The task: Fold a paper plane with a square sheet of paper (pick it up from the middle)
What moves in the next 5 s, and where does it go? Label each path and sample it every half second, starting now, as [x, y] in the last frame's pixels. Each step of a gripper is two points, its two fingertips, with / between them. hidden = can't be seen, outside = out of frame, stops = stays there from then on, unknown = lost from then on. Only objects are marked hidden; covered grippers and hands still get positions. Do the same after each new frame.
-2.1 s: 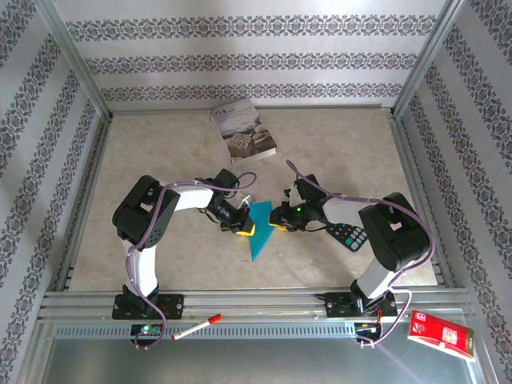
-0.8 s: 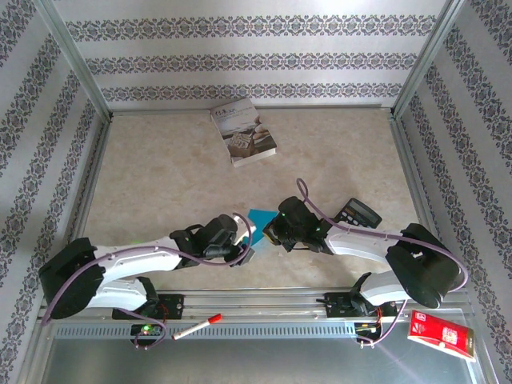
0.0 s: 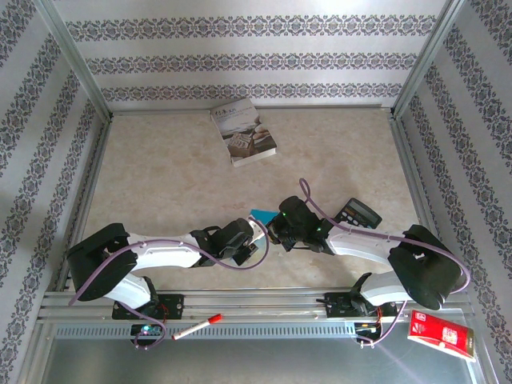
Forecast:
blue folded paper: [260, 226] [262, 227] [266, 230] [273, 230] [275, 228] [274, 227] [270, 227] [268, 226] stops
robot's left gripper: [249, 239]/[254, 245] [252, 242]/[254, 245] [260, 241]/[260, 241] [266, 246]/[266, 246] [271, 241]/[271, 241] [271, 241]/[271, 241] [270, 238]/[270, 238] [268, 239]/[268, 239] stops
robot's right gripper: [264, 232]/[264, 232] [265, 231]/[265, 232] [273, 225]/[276, 232] [298, 220]/[303, 227] [296, 216]/[303, 220] [291, 219]/[299, 222] [282, 221]/[287, 222] [275, 220]/[279, 221] [269, 223]/[271, 223] [266, 221]/[267, 221] [265, 223]/[266, 223]

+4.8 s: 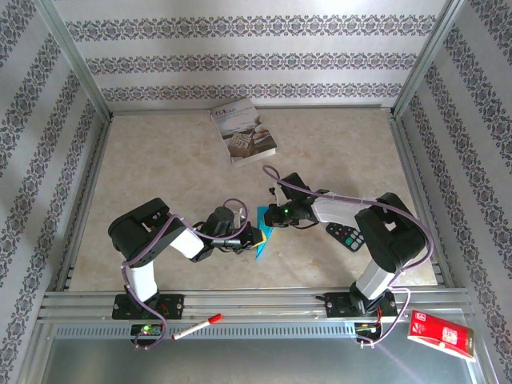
robot's left gripper: [265, 239]/[265, 239] [265, 239]/[265, 239] [265, 239]/[265, 239] [265, 239]/[265, 239] [264, 239]/[265, 239] [254, 242]/[260, 239] [263, 228]/[264, 228] [265, 233]/[265, 233] [264, 235]/[264, 235] [263, 238]/[263, 238] [264, 240]/[265, 240]

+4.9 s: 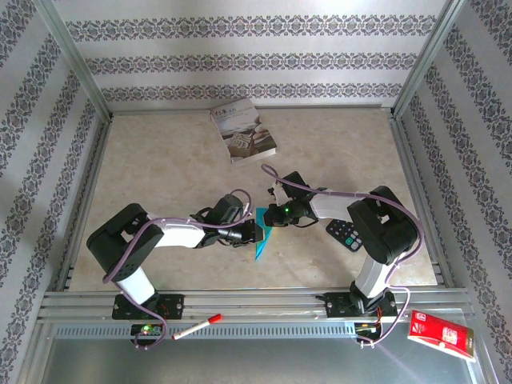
robot's left gripper: [263, 239]/[264, 238] [264, 245]/[264, 245] [264, 248]/[264, 248] [265, 251]/[265, 251] [264, 254]/[264, 254] [264, 255]/[265, 255] [262, 259]/[262, 259] [262, 262]/[262, 262] [259, 269]/[259, 269] [262, 253]/[262, 253] [261, 256]/[261, 256]

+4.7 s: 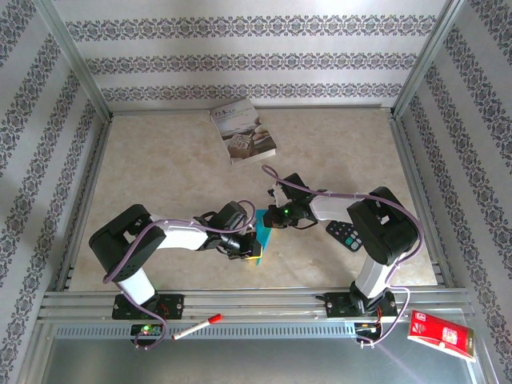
robot's right gripper: [265, 224]/[265, 224] [265, 224]/[265, 224] [264, 218]/[265, 218] [264, 243]/[264, 243] [261, 244]/[261, 244] [261, 243]/[261, 243] [265, 234]/[265, 234] [270, 225]/[270, 225] [272, 221]/[272, 221] [277, 210]/[277, 210] [290, 184]/[290, 184]

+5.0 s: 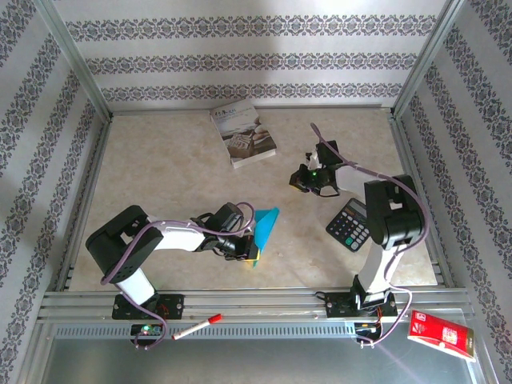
blue folded paper: [264, 228] [261, 229] [259, 229] [258, 229] [262, 228] [255, 225] [248, 221] [252, 223] stops
robot's left gripper: [258, 259]/[258, 259] [235, 225]/[241, 223] [210, 216]/[218, 211] [211, 221]/[219, 216] [212, 222]/[220, 217] [207, 222]/[218, 215] [214, 226]/[223, 219] [235, 228]/[244, 223] [241, 223]/[249, 219] [245, 221]/[247, 220] [240, 217]/[240, 217]
robot's right gripper: [290, 184]/[290, 184] [279, 212]/[289, 213] [250, 225]/[273, 223] [255, 225]/[275, 222] [265, 226]/[272, 225] [254, 215]/[254, 215] [257, 219]/[257, 219] [259, 220]/[259, 220] [259, 221]/[259, 221] [260, 221]/[260, 221] [265, 219]/[265, 219]

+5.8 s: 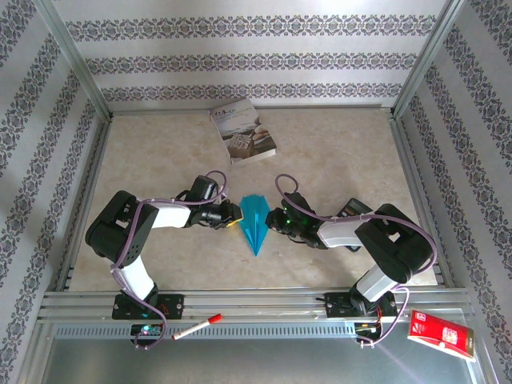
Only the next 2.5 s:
robot's left gripper: [240, 219]/[243, 217] [234, 214]/[241, 209] [180, 179]/[205, 173] [141, 180]/[170, 178] [150, 182]/[177, 182] [152, 178]/[179, 178]
robot's right gripper: [268, 219]/[269, 220] [272, 211]/[277, 214] [320, 167]/[344, 174] [351, 186]/[379, 193] [340, 172]/[368, 176] [335, 173]/[362, 175]

